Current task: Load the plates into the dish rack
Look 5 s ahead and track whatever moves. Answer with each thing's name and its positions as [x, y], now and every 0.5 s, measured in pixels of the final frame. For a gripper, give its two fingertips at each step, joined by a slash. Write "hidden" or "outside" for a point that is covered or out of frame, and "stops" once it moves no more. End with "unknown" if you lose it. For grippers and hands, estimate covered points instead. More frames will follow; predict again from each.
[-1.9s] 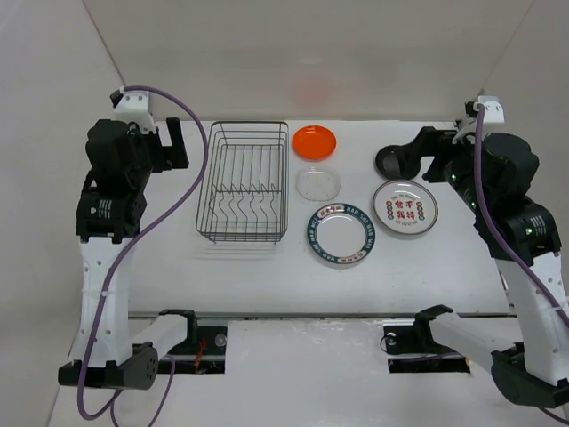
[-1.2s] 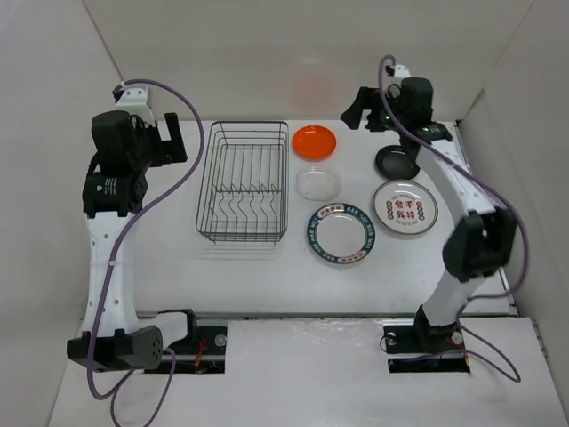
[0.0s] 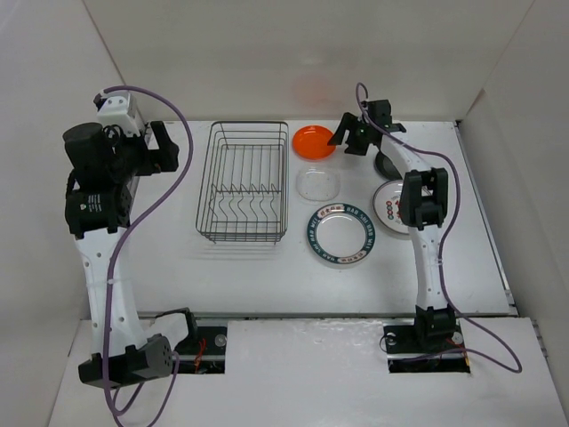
orange plate: [314, 142] [314, 142] [309, 142] [314, 120] [299, 114] [271, 135] [261, 141] [258, 147] [253, 164] [255, 181] [261, 185]
robot's left gripper: [137, 147]/[176, 146] [135, 148]/[174, 146] [135, 148]/[174, 146] [142, 146]/[179, 145] [185, 116]/[212, 121] [229, 117]/[249, 127] [239, 129]/[243, 130] [237, 136]/[238, 136] [234, 169]/[236, 169] [242, 172]/[243, 172] [246, 175]/[251, 176]
robot's right gripper: [328, 144]/[344, 151] [328, 145]/[337, 151] [327, 152]/[327, 152] [333, 143]/[333, 143] [336, 106]/[336, 106] [295, 135]/[295, 135] [286, 139]/[286, 139] [290, 135]/[314, 136] [329, 148]/[359, 154] [340, 152]/[370, 159] [341, 154]/[371, 160]

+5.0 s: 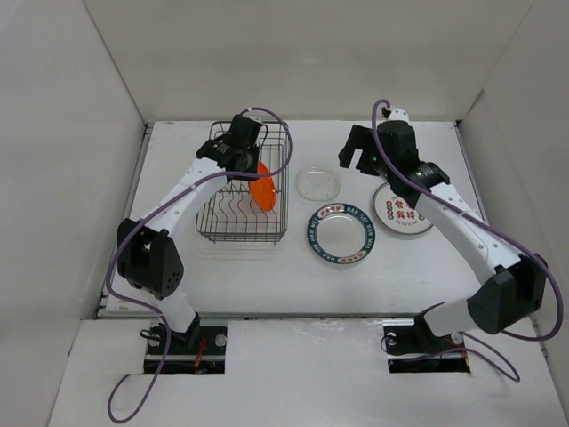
orange plate: [261, 185] [268, 197] stops
clear glass plate: [317, 183] [317, 183] [316, 185] [319, 179] [306, 150] [294, 144] [255, 153] [225, 165] [238, 178] [243, 180] [244, 181]
robot's left gripper: [246, 175]/[251, 176] [241, 174]/[271, 180] [222, 150]/[255, 154] [218, 146]/[251, 152] [257, 128]/[283, 140] [275, 140]/[277, 141] [239, 136]/[241, 137] [204, 161]/[206, 161] [221, 172]/[222, 172] [226, 176]/[227, 176] [229, 175]/[230, 176]
robot's right gripper: [341, 154]/[371, 160] [327, 176]/[352, 178] [337, 183]/[344, 184] [338, 180]/[338, 180] [330, 134]/[330, 134] [316, 139]/[316, 139] [303, 143]/[321, 142] [315, 153]/[339, 155] [320, 161]/[344, 163] [326, 158]/[351, 161] [328, 160]/[353, 162]

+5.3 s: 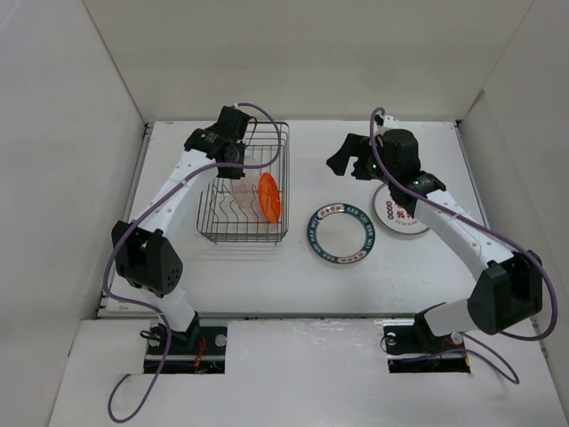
clear glass plate: [245, 181] [256, 195] [261, 197] stops
black plate: hidden hidden [397, 163] [397, 163] [397, 163] [397, 163] [398, 163] [398, 163] [397, 161] [389, 151] [352, 122]
robot's left gripper: [230, 176]/[233, 176] [235, 178]/[245, 179] [225, 175]/[257, 180] [204, 155]/[239, 161] [208, 155]/[243, 162] [209, 155]/[243, 163] [208, 155]/[242, 162] [204, 153]/[239, 161] [203, 155]/[238, 163] [200, 155]/[235, 163] [232, 127]/[262, 139]
robot's right gripper: [328, 161]/[352, 163] [327, 162]/[351, 164] [357, 153]/[381, 160] [415, 161]/[434, 177] [418, 161]/[436, 177] [414, 163]/[431, 179] [417, 171]/[424, 178] [418, 172]/[422, 176] [415, 169]/[419, 173] [414, 169]/[414, 169] [376, 126]/[376, 126]

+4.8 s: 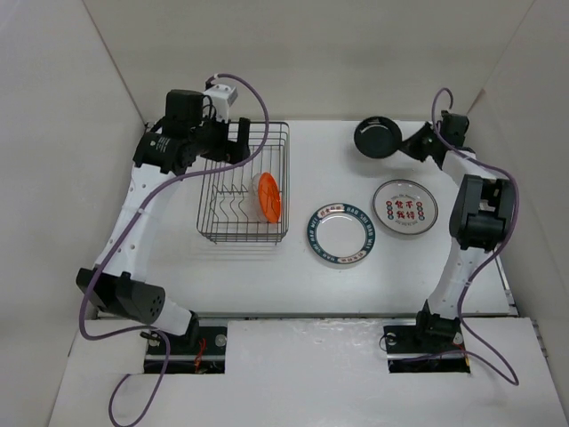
black plate: [378, 137] [327, 121] [299, 136] [271, 137] [209, 135] [219, 166] [227, 175] [234, 181] [244, 193] [248, 197] [248, 197]
robot's left gripper: [217, 142]/[250, 152] [251, 122]/[277, 135] [265, 125]/[269, 127] [261, 129]/[262, 129] [187, 134]/[189, 134] [200, 159]/[202, 159] [210, 166]/[212, 167] [220, 172]/[221, 172] [218, 175]/[234, 178] [213, 169]/[247, 175] [210, 166]/[244, 174]
robot's right gripper: [396, 146]/[396, 146] [330, 123]/[330, 123] [313, 137]/[313, 137] [303, 136]/[312, 132] [314, 136]/[337, 138] [331, 153]/[356, 156] [342, 156]/[367, 162] [344, 160]/[369, 165] [345, 161]/[370, 165] [349, 185]/[368, 182] [344, 200]/[357, 196]

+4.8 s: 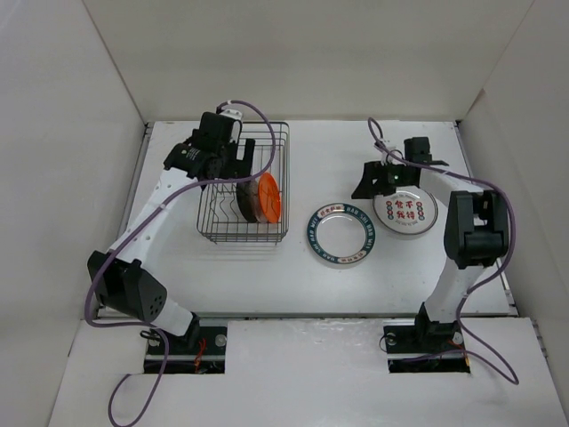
white plate with green rim: [340, 233] [340, 233] [338, 232] [329, 229] [343, 203] [346, 162] [324, 155] [283, 144] [224, 149] [206, 163] [213, 172]
robot's left gripper: [209, 165]/[243, 172] [211, 164]/[245, 172] [212, 162]/[246, 170] [209, 160]/[244, 168] [208, 157]/[242, 164] [248, 135]/[276, 151] [288, 148]/[300, 158] [280, 154]/[281, 155] [178, 150]/[180, 150] [192, 175]/[195, 175] [196, 179]/[198, 179]
robot's right gripper: [352, 196]/[366, 193] [341, 208]/[353, 205] [344, 208]/[350, 206] [345, 210]/[345, 210] [363, 191]/[363, 191] [382, 147]/[382, 147] [356, 140]/[356, 140] [334, 144]/[350, 135] [342, 146]/[365, 146] [344, 152]/[368, 152] [344, 153]/[369, 153]

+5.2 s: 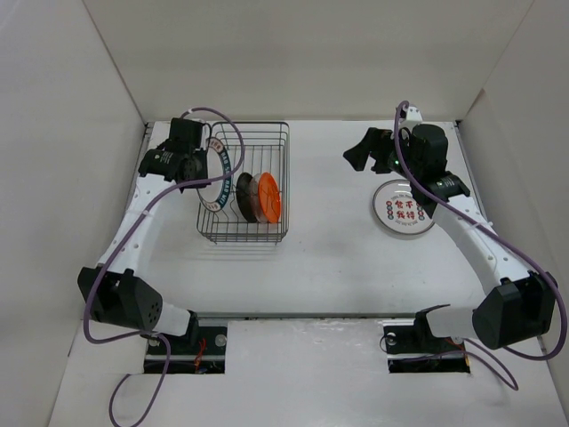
white plate with green rim: [213, 174] [212, 176] [219, 184] [224, 189] stops
white plate with red characters: [405, 207] [405, 207] [405, 207] [405, 207] [405, 207] [405, 207] [402, 202] [384, 186] [363, 163] [322, 161] [302, 158]
robot's left gripper: [197, 182]/[199, 182] [197, 184]/[199, 184] [199, 186]/[211, 186] [201, 185]/[224, 186] [190, 152]/[226, 156] [201, 138]/[236, 145] [205, 134]/[239, 141] [205, 135]/[239, 142] [248, 112]/[274, 126] [299, 144]/[311, 156] [287, 150]/[289, 151]
robot's right gripper: [345, 153]/[369, 152] [345, 154]/[370, 153] [358, 152]/[384, 155] [396, 170]/[421, 184] [412, 221]/[429, 244] [407, 231]/[419, 249] [410, 225]/[413, 230] [409, 214]/[409, 215] [390, 175]/[390, 175] [355, 163]/[355, 162] [346, 157]/[362, 153]

